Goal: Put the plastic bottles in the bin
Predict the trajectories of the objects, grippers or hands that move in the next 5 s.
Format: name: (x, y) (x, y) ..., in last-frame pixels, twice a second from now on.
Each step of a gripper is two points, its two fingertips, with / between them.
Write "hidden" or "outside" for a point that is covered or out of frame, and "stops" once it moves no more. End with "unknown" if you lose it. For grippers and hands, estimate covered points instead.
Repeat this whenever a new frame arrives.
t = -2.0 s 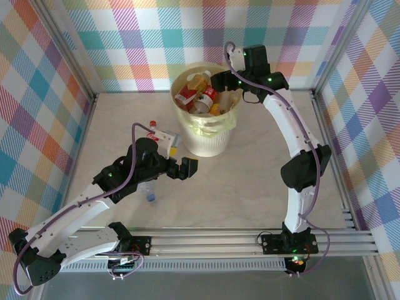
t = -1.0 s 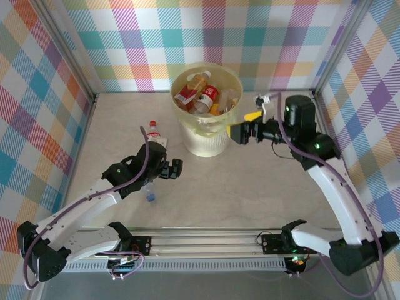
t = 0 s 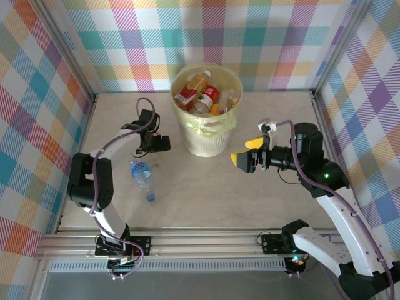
clear cola bottle with red label and cap: (156, 145) (156, 145) (156, 145) (156, 145) (152, 136) (147, 124) (153, 103) (170, 84) (191, 75) (206, 79) (211, 94)
robot's left gripper: (145, 149)/(164, 147) (147, 150)/(164, 149) (148, 149)/(164, 147) (150, 149)/(162, 148) (148, 140)/(160, 138) (139, 131)/(151, 128) (147, 110)/(159, 110) (165, 88)/(176, 92) (187, 81)/(197, 86) (202, 81)/(212, 87) (199, 89)/(212, 94)
robot's right gripper: (233, 154)/(245, 144) (233, 156)/(245, 146) (232, 157)/(245, 148) (232, 158)/(245, 149) (232, 158)/(245, 150) (233, 160)/(243, 149) (235, 160)/(245, 148) (241, 162)/(251, 146) stops

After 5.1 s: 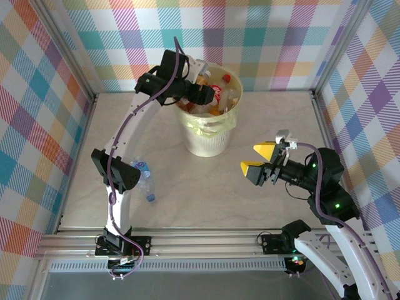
clear water bottle with blue label and cap: (143, 178) (143, 178) (143, 178) (143, 178) (143, 178) (143, 178) (143, 178) (143, 178) (144, 177) (142, 153) (144, 122)
robot's left gripper: (198, 89)/(212, 95) (201, 91)/(212, 95) (206, 98)/(216, 102) (204, 95)/(216, 99) (166, 100)/(186, 104) (127, 160)/(150, 153) (124, 181)/(145, 172) (130, 178)/(148, 169) (135, 176)/(149, 169) (134, 165)/(147, 158) (131, 116)/(145, 111)
robot's right gripper: (242, 161)/(253, 147) (242, 161)/(253, 147) (242, 161)/(254, 147) (240, 155)/(254, 145) (239, 156)/(251, 145) (233, 157)/(243, 146) (233, 159)/(243, 148) (233, 161)/(242, 150) stops

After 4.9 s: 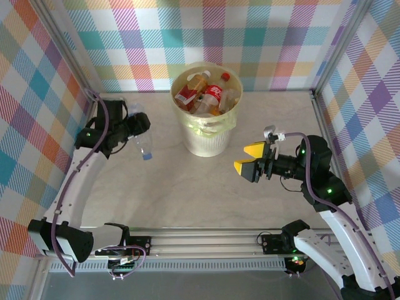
clear water bottle with blue label and cap: (140, 130) (160, 91) (188, 72) (202, 79) (200, 86) stops
robot's left gripper: (130, 127)/(144, 121) (146, 80)/(160, 79) (184, 56)/(198, 60) (200, 73)/(213, 80) (193, 75)/(214, 85) (197, 68)/(211, 73) (200, 73)/(212, 76) (198, 72)/(214, 77) (194, 63)/(214, 69) (166, 71)/(192, 79) (142, 134)/(167, 138)
robot's right gripper: (235, 162)/(244, 149) (237, 164)/(246, 150) (237, 164)/(246, 150) (239, 164)/(248, 150) (238, 164)/(247, 150) (238, 163)/(247, 150) (238, 163)/(247, 150) (238, 163)/(248, 150) (238, 163)/(248, 150) (238, 157)/(251, 145) (248, 143)/(270, 139)

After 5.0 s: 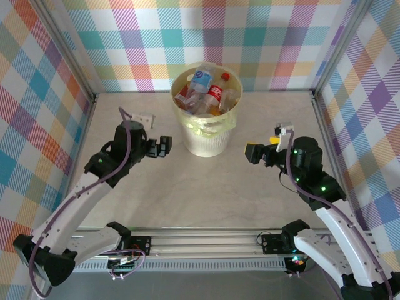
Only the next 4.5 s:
robot's left gripper: (142, 133)/(167, 138) (133, 150)/(158, 152) (120, 152)/(143, 149) (120, 152)/(142, 149) (124, 149)/(146, 149) (128, 147)/(149, 147) stops
robot's right gripper: (248, 143)/(269, 139) (252, 148)/(275, 146) (262, 147)/(285, 147) (264, 145)/(286, 145) (263, 147)/(284, 146) (264, 142)/(285, 141) stops

